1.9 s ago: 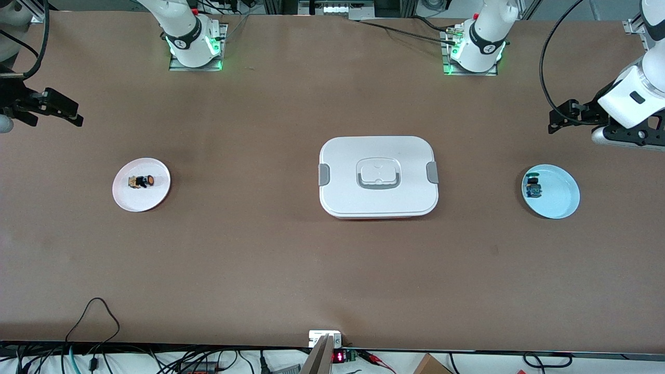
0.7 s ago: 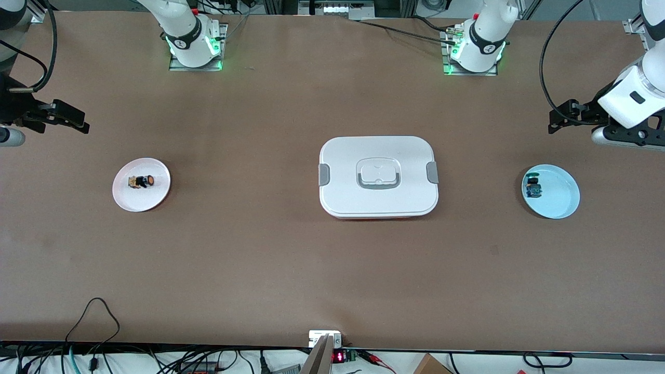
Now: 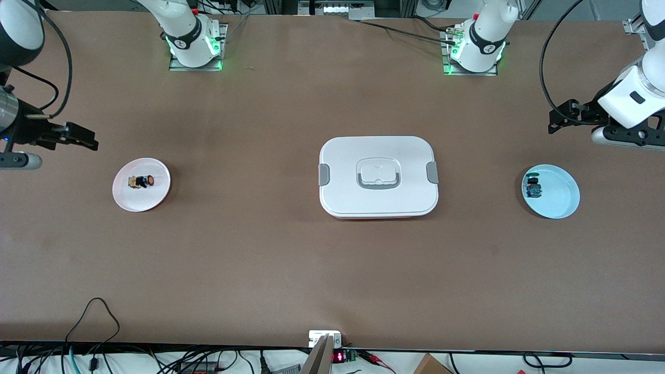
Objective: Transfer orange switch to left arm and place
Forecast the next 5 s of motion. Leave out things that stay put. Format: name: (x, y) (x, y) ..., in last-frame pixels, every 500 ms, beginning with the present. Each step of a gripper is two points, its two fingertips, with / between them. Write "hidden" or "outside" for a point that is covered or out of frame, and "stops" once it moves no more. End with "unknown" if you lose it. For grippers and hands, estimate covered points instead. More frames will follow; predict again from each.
orange and black switch: (141, 182) (141, 182) (141, 182) (141, 182) (141, 182) (141, 182) (141, 182) (141, 182) (141, 178) (134, 174) (139, 165)
robot's right gripper: (55, 146)/(94, 146) (74, 170)/(110, 171) (96, 177)/(127, 177) (114, 178)/(143, 176) (118, 178)/(145, 175) (124, 181)/(150, 179) (128, 185)/(153, 182) (134, 183)/(154, 181) (135, 181)/(154, 177) (120, 186)/(142, 179) (123, 178)/(149, 164)

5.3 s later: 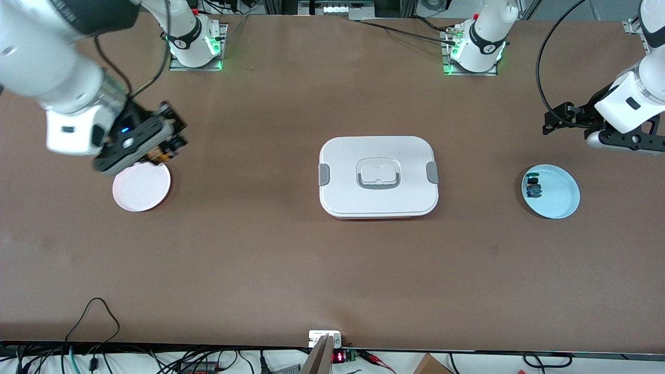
orange and black switch: (162, 153) (233, 139) (302, 128) (342, 130) (368, 131) (382, 131) (383, 131) stops
robot's left gripper: (544, 131)/(583, 136) (527, 113)/(558, 120) (508, 116)/(516, 125) (471, 120)/(466, 127) (422, 122)/(416, 131) (391, 114)/(388, 121) (393, 107)/(391, 114) (382, 112)/(381, 119) (381, 119)/(380, 126) (383, 130)/(382, 136) (383, 133)/(382, 137)
robot's right gripper: (157, 161)/(183, 142) (230, 154)/(251, 129) (297, 147)/(313, 116) (346, 150)/(352, 116) (380, 149)/(381, 115) (390, 149)/(390, 114) (390, 148)/(390, 113) (390, 151)/(391, 116) stops

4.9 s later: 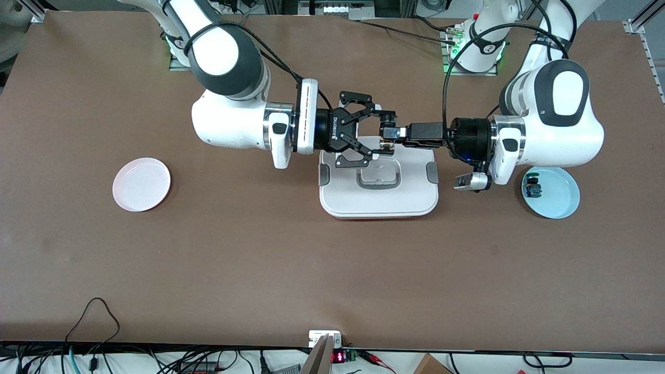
orange and black switch: (388, 132) (388, 131) (396, 133) (433, 130) (487, 129) (507, 129) (534, 135) (554, 144) (567, 157) (568, 167) (565, 173)
robot's left gripper: (383, 133)/(382, 137) (383, 132)/(383, 136) (389, 133)/(388, 137) (427, 130)/(428, 135) (480, 128)/(485, 132) (499, 129)/(508, 133) (525, 133)/(538, 136) (545, 145)/(557, 146) (560, 159)/(573, 159) (559, 168)/(572, 167) (557, 176)/(569, 175)
robot's right gripper: (394, 151)/(395, 117) (394, 150)/(396, 116) (390, 155)/(392, 110) (380, 156)/(382, 110) (309, 172)/(304, 128) (247, 173)/(239, 132) (227, 166)/(220, 126) (203, 167)/(206, 136) (177, 166)/(198, 148) (139, 163)/(170, 151) (122, 161)/(158, 154)

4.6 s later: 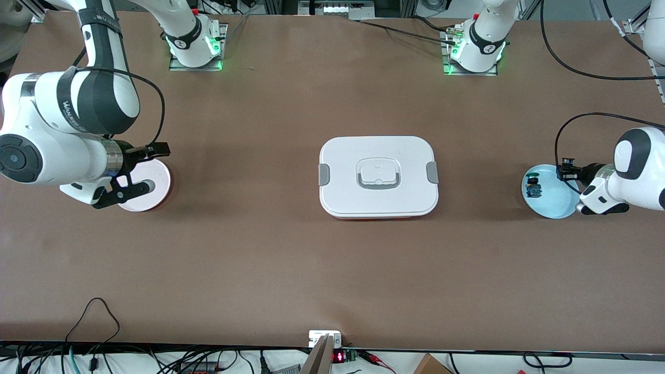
orange and black switch: (566, 169) (565, 175) (563, 180) stops
robot's left gripper: (558, 171)/(571, 170) (557, 178)/(569, 178) (556, 182)/(568, 181) (557, 183)/(569, 182) (553, 183)/(575, 181) (559, 188)/(586, 185) (578, 185)/(611, 183) (591, 166)/(627, 166) (594, 154)/(634, 157) (572, 126)/(614, 130) (571, 130)/(609, 134)
robot's right gripper: (132, 162)/(164, 152) (107, 165)/(145, 159) (61, 165)/(99, 165) (46, 148)/(87, 149) (52, 145)/(91, 147) (59, 131)/(98, 132) (53, 124)/(93, 125) (57, 127)/(97, 127) stops

